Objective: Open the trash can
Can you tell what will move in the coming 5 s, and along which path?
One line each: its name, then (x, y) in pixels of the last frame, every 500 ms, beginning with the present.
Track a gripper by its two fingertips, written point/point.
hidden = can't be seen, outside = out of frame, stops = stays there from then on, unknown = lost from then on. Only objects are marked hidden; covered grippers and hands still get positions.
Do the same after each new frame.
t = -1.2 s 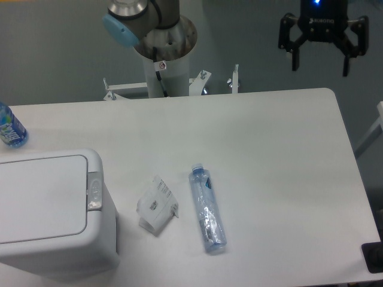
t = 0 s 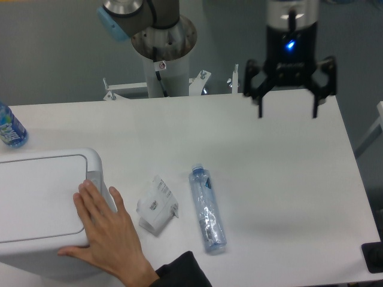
gripper: (314, 116)/(264, 116) (290, 127)/(241, 129) (251, 152)/(204, 153) (195, 189)/(147, 185) (160, 207)/(112, 201) (148, 207)/(100, 200) (143, 207)/(95, 200) (140, 208)/(93, 200) (140, 209)/(93, 202) (139, 208)/(91, 201) (181, 191)/(129, 187)

